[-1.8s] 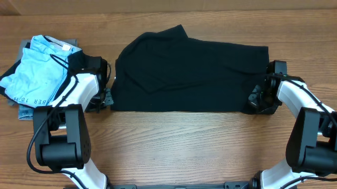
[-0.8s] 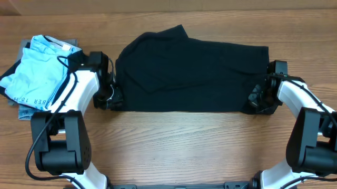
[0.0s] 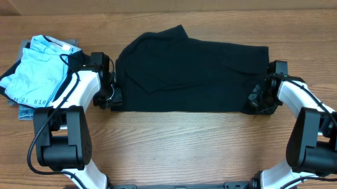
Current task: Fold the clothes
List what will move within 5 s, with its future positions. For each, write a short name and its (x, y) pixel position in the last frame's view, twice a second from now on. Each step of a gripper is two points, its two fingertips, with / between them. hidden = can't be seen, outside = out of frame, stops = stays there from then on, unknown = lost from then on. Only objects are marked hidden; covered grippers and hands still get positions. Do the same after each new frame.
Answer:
black T-shirt: (187, 75) (187, 75) (187, 77) (184, 81) (183, 90) (183, 96) stops
robot's left gripper: (112, 104)/(120, 102) (109, 105)/(118, 103) (112, 111)/(112, 111) (105, 117)/(105, 117) (102, 130)/(102, 130) (94, 135)/(105, 132) (86, 97)/(107, 91) (104, 66)/(129, 64) (105, 70)/(131, 68) (107, 77)/(132, 76) (108, 77)/(133, 75)
robot's right gripper: (254, 105)/(256, 107) (254, 105)/(256, 107) (254, 106)/(256, 107) (254, 107)/(256, 109) (253, 116)/(256, 117) (256, 126)/(258, 127) (255, 89)/(269, 98) (257, 77)/(273, 84) (258, 87)/(269, 91) (255, 100)/(255, 100) (216, 102)/(216, 102)

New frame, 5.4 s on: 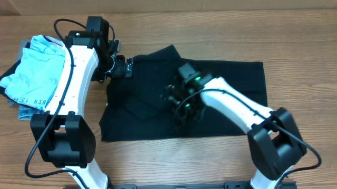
robot's left gripper: (108, 77)/(133, 75) (108, 77)/(133, 74) (108, 77)/(133, 74) (108, 77)/(133, 74) (106, 77)/(132, 75) (104, 77)/(129, 74) (104, 77)/(129, 74) (104, 77)/(129, 74) (104, 77)/(129, 74) (103, 78)/(129, 74) (110, 67)/(134, 64)
robot's right gripper: (180, 118)/(180, 118) (173, 117)/(173, 117) (170, 115)/(170, 115) (170, 116)/(170, 116) (169, 115)/(169, 115) (169, 115)/(169, 115) (170, 116)/(170, 116) (169, 105)/(169, 104) (174, 98)/(175, 98) (204, 99)/(204, 99) (239, 88)/(250, 93)

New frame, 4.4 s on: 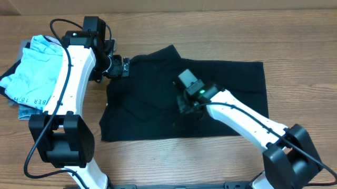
robot's left gripper: (103, 77)/(129, 74) (106, 73)/(131, 69) (129, 36)/(152, 40) (136, 46)/(156, 54) (144, 46)/(162, 55) (151, 47)/(166, 56) (157, 52)/(164, 56) (157, 41)/(159, 42) (153, 40)/(169, 49) (161, 50)/(172, 57) (164, 53)/(164, 53)
robot's right gripper: (194, 101)/(195, 101) (237, 90)/(244, 92) (243, 86)/(265, 97) stops

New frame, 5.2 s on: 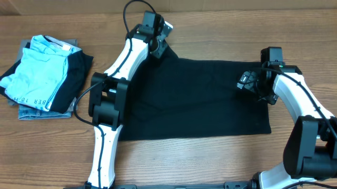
black T-shirt: (183, 97) (183, 96) (183, 96) (183, 96) (183, 96) (183, 95) (182, 94) (181, 97) (181, 99) (180, 103) (179, 109)
robot's left gripper: (158, 45)/(158, 45) (150, 38)/(151, 38) (144, 42)/(144, 42) (143, 47)/(143, 47) (143, 48)/(143, 48) (136, 47)/(136, 47) (130, 45)/(130, 45) (121, 62)/(121, 62) (131, 62)/(131, 62) (130, 73)/(130, 73) (126, 88)/(126, 88)
robot's right gripper: (243, 86)/(266, 97) (244, 84)/(266, 95) (244, 66)/(262, 70) (257, 60)/(276, 60) (251, 66)/(262, 65) (256, 61)/(256, 61) (258, 52)/(258, 52) (256, 60)/(256, 60) (258, 68)/(258, 68) (261, 77)/(261, 77) (262, 98)/(262, 98)

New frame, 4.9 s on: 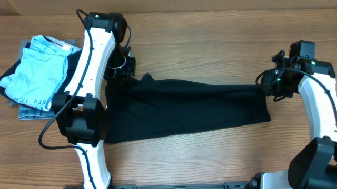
black T-shirt: (179, 108) (179, 110) (179, 111) (179, 112) (178, 114) stops
robot's left gripper: (127, 85)/(127, 85) (123, 103)/(123, 103) (122, 111)/(122, 111) (121, 122)/(121, 122) (122, 128)/(122, 128) (119, 133)/(123, 133) (114, 100)/(126, 99) (130, 97)/(140, 96) (133, 95)/(142, 95) (133, 103)/(141, 103) (134, 103)/(141, 103)
robot's right gripper: (263, 90)/(263, 90) (263, 102)/(263, 102) (260, 107)/(260, 107) (259, 113)/(259, 113) (258, 117)/(258, 117) (253, 114)/(264, 118) (256, 97)/(280, 106) (259, 103)/(262, 105) (236, 100)/(236, 100) (218, 107)/(219, 107) (219, 118)/(219, 118)

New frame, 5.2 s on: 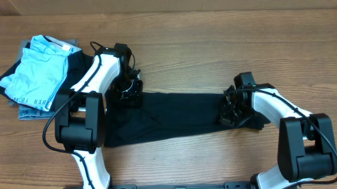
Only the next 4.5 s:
robot's right gripper: (220, 122)/(220, 122) (229, 135)/(229, 135) (248, 124)/(248, 124) (271, 108)/(276, 112) (268, 104)/(275, 109) (262, 111)/(267, 114) (263, 112)/(264, 112) (268, 98)/(268, 98) (269, 81)/(271, 82) (269, 93)/(275, 96)

